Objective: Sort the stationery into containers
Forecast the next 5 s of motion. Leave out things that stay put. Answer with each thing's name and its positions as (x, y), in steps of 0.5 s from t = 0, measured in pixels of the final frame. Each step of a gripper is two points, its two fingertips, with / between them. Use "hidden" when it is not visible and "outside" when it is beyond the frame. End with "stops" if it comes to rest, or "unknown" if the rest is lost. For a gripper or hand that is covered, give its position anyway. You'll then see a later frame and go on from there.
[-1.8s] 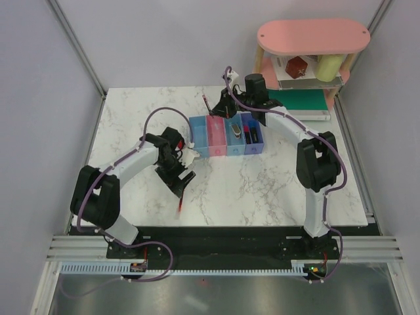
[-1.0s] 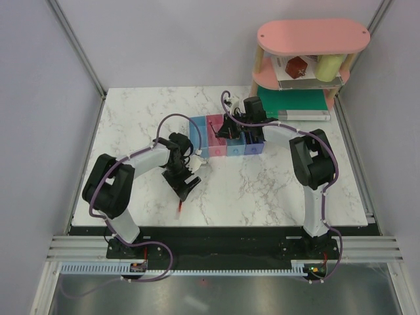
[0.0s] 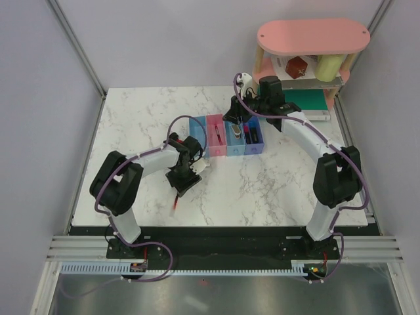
red pen with clear cap: (176, 202) (170, 198) (188, 185) (208, 151) (213, 124) (215, 121) (210, 133) stops
robot's left gripper: (175, 188)/(182, 197) (179, 194)/(179, 194) (194, 184)/(194, 184) (217, 145)/(217, 145) (215, 117)/(215, 117) (217, 114)/(217, 114) (211, 119)/(221, 120) (182, 129)/(197, 138) (163, 149)/(176, 162) (166, 149)/(177, 162) (170, 149)/(177, 159)
robot's right gripper: (223, 119)/(228, 114) (227, 118)/(231, 113) (234, 121)/(241, 114) (246, 140)/(258, 125) (261, 157)/(275, 142) (263, 156)/(277, 142) (263, 157)/(276, 142) (262, 152)/(275, 137) (262, 148)/(274, 133) stops

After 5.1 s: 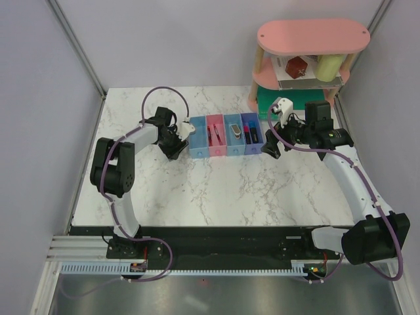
robot's left gripper: (171, 150)/(177, 158) (170, 151)/(176, 160) (192, 124)/(197, 135) (198, 134)/(203, 143) (198, 138)/(203, 146) (198, 134)/(206, 147) (188, 118)/(191, 139) (174, 121)/(173, 142) (175, 120)/(169, 139) (176, 125)/(166, 142) (176, 129)/(165, 145)

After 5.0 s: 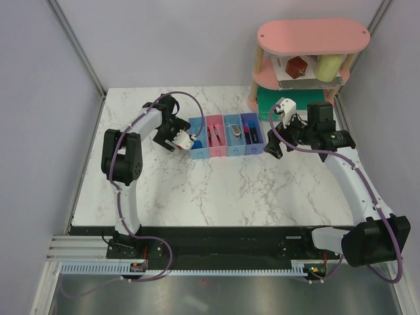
red and black stamp: (177, 140) hidden hidden hidden hidden (183, 129) hidden hidden hidden hidden hidden
robot's left gripper: (176, 128)/(165, 144) (176, 132)/(166, 147) (178, 135)/(169, 147) (177, 138)/(171, 145) (173, 144)/(169, 152) (181, 122)/(181, 132) (212, 125)/(211, 136) (218, 122)/(218, 133) stops
robot's right gripper: (264, 148)/(278, 133) (264, 148)/(278, 133) (264, 148)/(278, 134) (264, 148)/(278, 133) (261, 146)/(275, 132) (251, 132)/(259, 120) (224, 131)/(229, 119) (220, 128)/(223, 118) (218, 127)/(222, 119) (220, 127)/(225, 117) (222, 129)/(228, 118)

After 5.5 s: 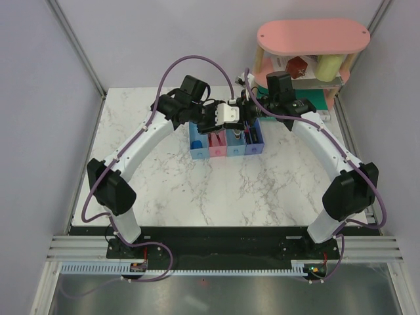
red and black stamp: hidden hidden (223, 117) (214, 112) (205, 122) (199, 129) (199, 131) (199, 133) stops
robot's left gripper: (219, 120)/(219, 131) (218, 111)/(220, 134) (206, 112)/(211, 138) (171, 132)/(185, 153) (142, 126)/(163, 137) (143, 131)/(163, 141) (144, 133)/(164, 143) (144, 133)/(164, 144) (144, 133)/(164, 144) (144, 133)/(164, 144) (141, 130)/(161, 138)
robot's right gripper: (224, 126)/(227, 121) (223, 126)/(226, 121) (223, 123)/(226, 118) (216, 115)/(220, 110) (203, 124)/(206, 117) (200, 131)/(202, 124) (199, 135)/(201, 128) (198, 136)/(201, 129) (196, 138)/(201, 125) (197, 140)/(205, 123) (219, 133)/(231, 115)

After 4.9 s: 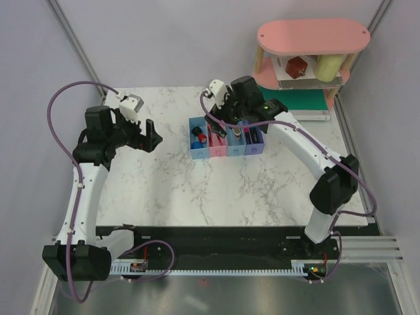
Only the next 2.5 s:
robot's left gripper: (141, 130)/(161, 138) (138, 135)/(158, 144) (136, 141)/(157, 151) (135, 141)/(156, 149) (132, 139)/(154, 148) (131, 136)/(153, 145)
robot's right gripper: (212, 130)/(224, 112) (255, 140)/(272, 122) (266, 150)/(284, 132) (269, 145)/(290, 129) (284, 140)/(308, 126) (292, 139)/(318, 128)

